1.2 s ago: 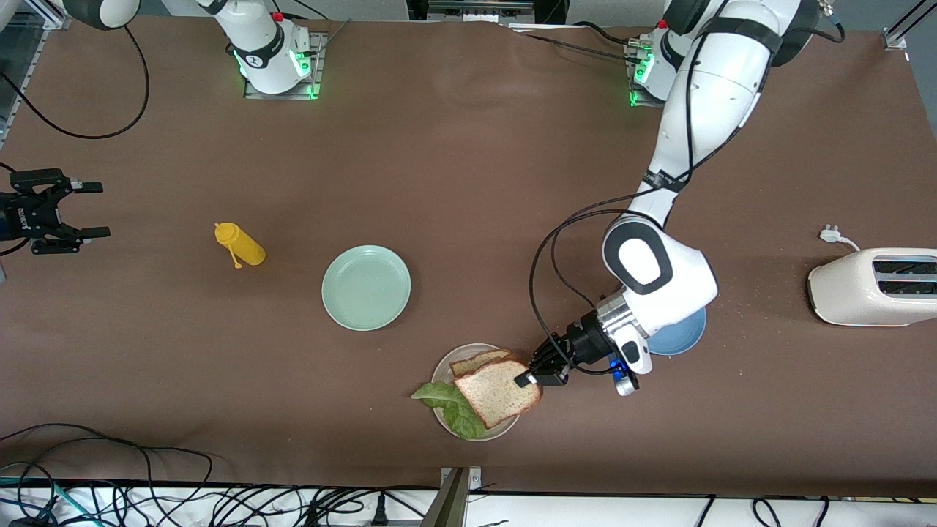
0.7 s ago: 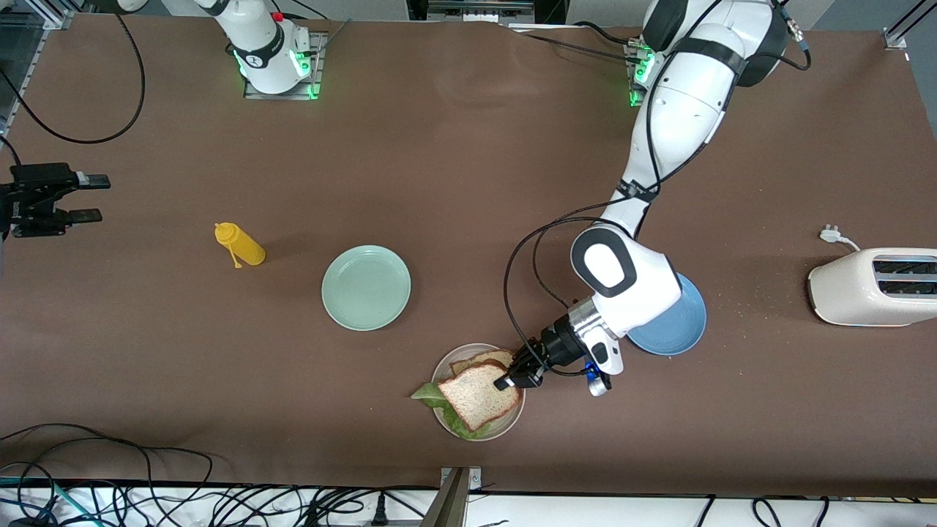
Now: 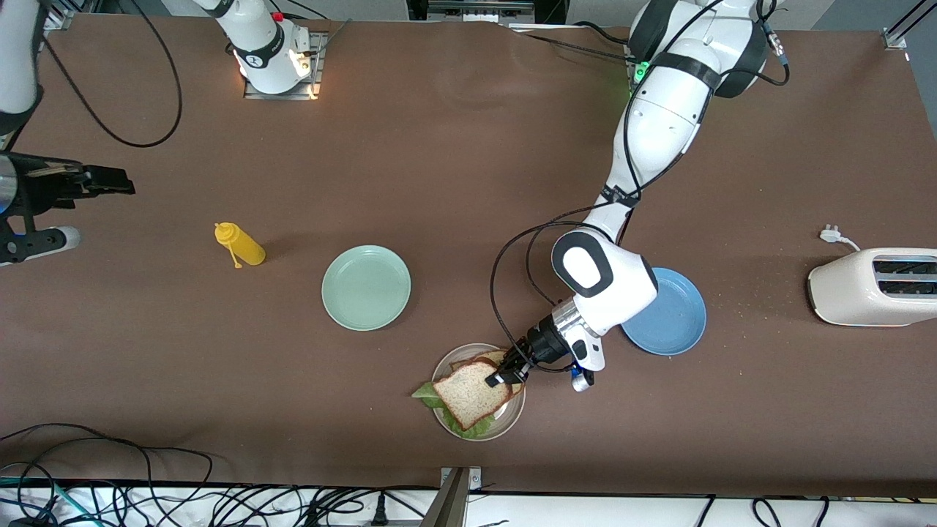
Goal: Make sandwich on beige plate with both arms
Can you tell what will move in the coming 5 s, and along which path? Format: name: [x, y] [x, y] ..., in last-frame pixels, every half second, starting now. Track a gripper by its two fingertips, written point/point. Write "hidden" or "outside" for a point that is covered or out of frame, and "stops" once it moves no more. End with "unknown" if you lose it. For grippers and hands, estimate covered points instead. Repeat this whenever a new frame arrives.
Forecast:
robot's left gripper: [487, 383]/[487, 380] [490, 389]/[496, 375] [499, 389]/[516, 372] [507, 384]/[527, 368] [513, 381]/[535, 364] [551, 357]/[579, 344] [625, 331]/[662, 322] [679, 298]/[723, 293] [723, 256]/[769, 256] [768, 224]/[818, 221] [783, 212]/[837, 211]
robot's right gripper: [74, 201]/[129, 188] [79, 205]/[134, 196] [64, 197]/[120, 201] [18, 171]/[78, 179] [25, 172]/[85, 178] [56, 175]/[114, 184] [64, 178]/[120, 187] [80, 188]/[135, 196] [89, 188]/[144, 195] [96, 190]/[152, 196] [105, 198]/[159, 203]

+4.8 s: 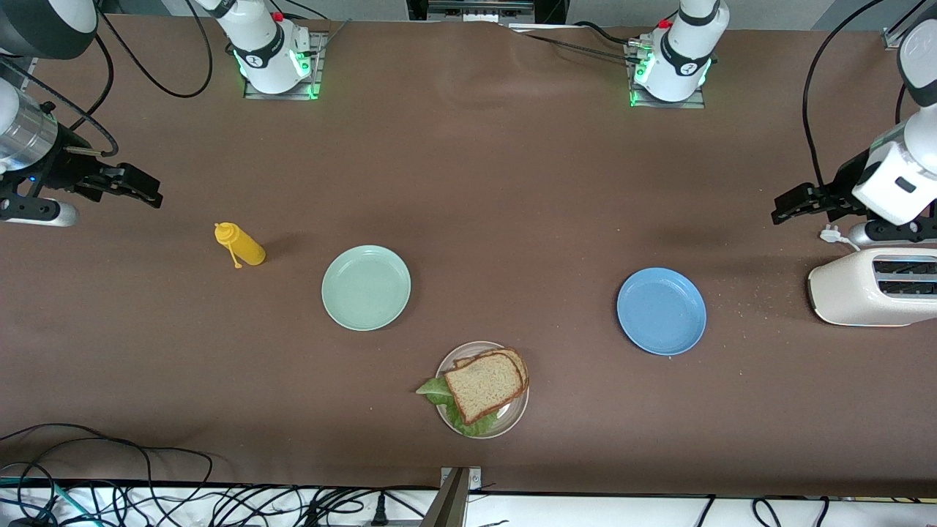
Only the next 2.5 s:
robot's left gripper: [776, 218]/[827, 216] [775, 197]/[832, 198] [789, 165]/[848, 165] [789, 166]/[849, 166] [789, 172]/[848, 175] [786, 173]/[844, 177]

